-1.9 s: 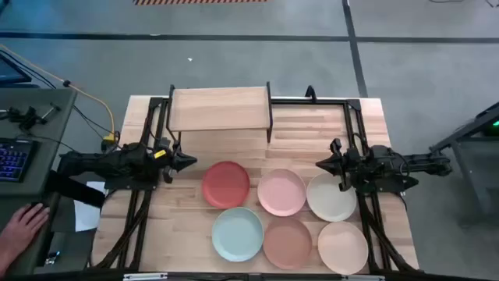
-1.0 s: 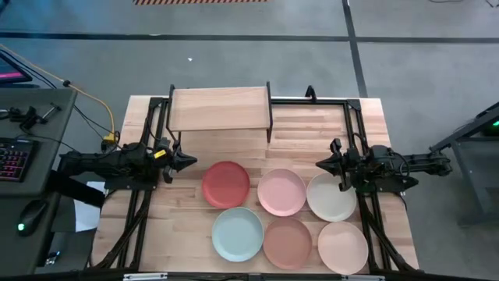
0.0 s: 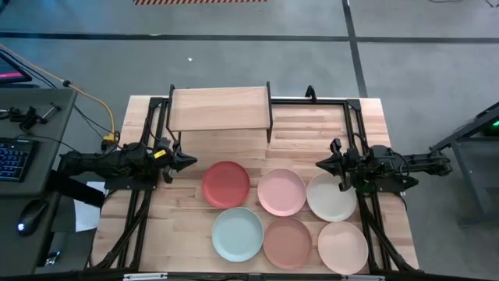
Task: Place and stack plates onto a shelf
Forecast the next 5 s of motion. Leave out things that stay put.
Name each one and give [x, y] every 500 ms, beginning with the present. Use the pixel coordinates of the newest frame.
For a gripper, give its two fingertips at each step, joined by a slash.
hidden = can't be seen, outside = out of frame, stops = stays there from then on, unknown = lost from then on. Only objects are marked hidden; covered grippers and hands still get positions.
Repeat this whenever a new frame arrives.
pink plate: [281, 192] [281, 192] [281, 192] [281, 192] [281, 192] [281, 192] [281, 192] [271, 175] [254, 147] [237, 120] [236, 113]
robot's right gripper: [316, 164]/[316, 164] [316, 164]/[316, 164] [316, 162]/[316, 162] [339, 127]/[339, 127] [299, 132]/[299, 132] [288, 172]/[293, 169] [288, 176]/[294, 170] [290, 173]/[291, 173] [285, 168]/[285, 168] [259, 112]/[259, 112] [260, 105]/[260, 105]

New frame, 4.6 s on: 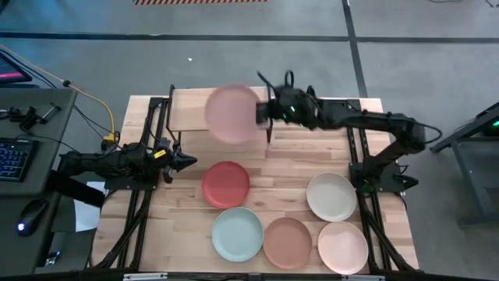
pink plate: [233, 114] [236, 113] [240, 111] stops
robot's left gripper: [197, 161]/[197, 161] [197, 161]/[197, 161] [197, 161]/[197, 161] [197, 161]/[197, 161] [197, 161]/[197, 161] [197, 161]/[197, 161] [193, 149]/[193, 149] [197, 147]/[196, 149] [217, 161]/[217, 165] stops
robot's right gripper: [257, 101]/[257, 101] [260, 105]/[260, 105] [265, 105]/[265, 105] [264, 99]/[270, 99] [284, 115]/[290, 110] [289, 137]/[291, 133] [290, 139]/[291, 134] [290, 139]/[291, 134] [290, 142]/[290, 138] stops

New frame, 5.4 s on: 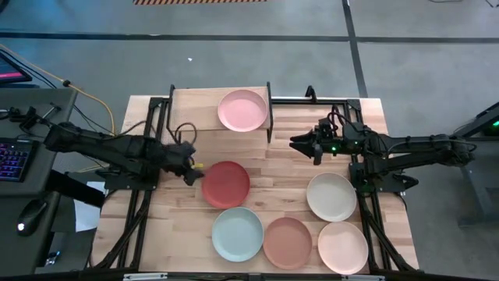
red plate: [225, 184] [225, 184] [226, 184] [227, 181] [221, 163] [202, 137] [192, 119] [195, 113] stops
robot's left gripper: [200, 173]/[203, 175] [199, 178]/[203, 179] [203, 180]/[207, 180] [206, 181]/[207, 181] [195, 146]/[195, 146] [162, 121]/[162, 121] [167, 108]/[167, 108] [171, 104]/[171, 104] [171, 102]/[173, 103] [172, 97]/[177, 99] [204, 116]/[206, 118]

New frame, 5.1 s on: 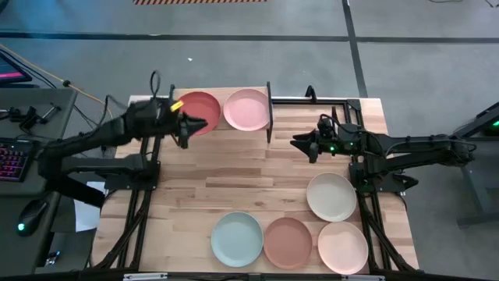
terracotta plate: [288, 243] [288, 243] [288, 243] [288, 243] [288, 243] [285, 234] [271, 184] [256, 134] [248, 104] [249, 104] [247, 108]
robot's left gripper: [206, 121]/[207, 123] [207, 133]/[207, 135] [207, 133]/[207, 135] [207, 133]/[207, 135] [207, 133]/[207, 135] [207, 133]/[207, 135] [207, 131]/[207, 133] [205, 128]/[205, 130] stops
robot's right gripper: [290, 141]/[292, 137] [290, 140]/[292, 135] [290, 177]/[291, 171] [293, 215]/[294, 207] [296, 227]/[296, 218] [296, 223]/[296, 222] [294, 206]/[294, 206] [276, 119]/[276, 119] [265, 94]/[265, 94] stops

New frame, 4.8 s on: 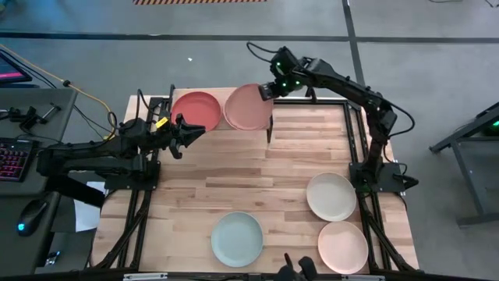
light blue plate: [237, 239] [237, 239] [237, 239] [237, 239] [237, 239] [237, 239] [237, 239] [237, 239] [221, 180] [205, 122] [195, 106]
robot's left gripper: [205, 128]/[205, 130] [205, 128]/[205, 130] [205, 128]/[205, 130] [205, 127]/[205, 129] [205, 127]/[205, 129] [220, 184]/[220, 190] [218, 216]/[222, 222] [221, 220]/[225, 225] [221, 214]/[221, 214] [193, 125]/[193, 125] [172, 113]/[172, 112]
robot's right gripper: [268, 95]/[269, 94] [267, 95]/[272, 93] [281, 106]/[284, 102] [286, 131]/[287, 126] [286, 132]/[287, 128] [286, 134]/[287, 130] [287, 139]/[289, 135] [288, 140]/[290, 136] [289, 141]/[290, 137] [286, 143]/[288, 138] [283, 144]/[286, 139]

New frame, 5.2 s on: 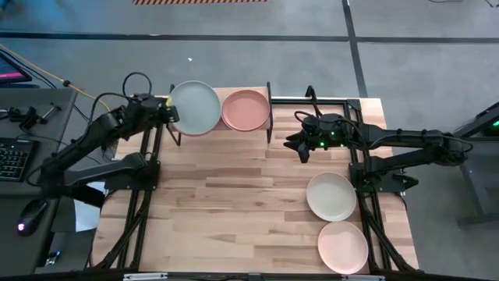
robot's left gripper: [172, 112]/[172, 112] [171, 113]/[174, 112] [172, 114]/[177, 114] [166, 103]/[172, 104] [178, 111]/[181, 113] [186, 116]/[186, 116] [208, 128]/[208, 128] [217, 134]/[217, 134] stops
robot's right gripper: [283, 144]/[286, 140] [284, 145]/[286, 140] [284, 145]/[286, 141] [284, 145]/[286, 141] [280, 141]/[281, 137] [278, 138]/[279, 134] [282, 146]/[282, 142] [320, 217]/[322, 213] [322, 237]/[328, 235] [313, 243]/[319, 242] [317, 242]/[318, 242]

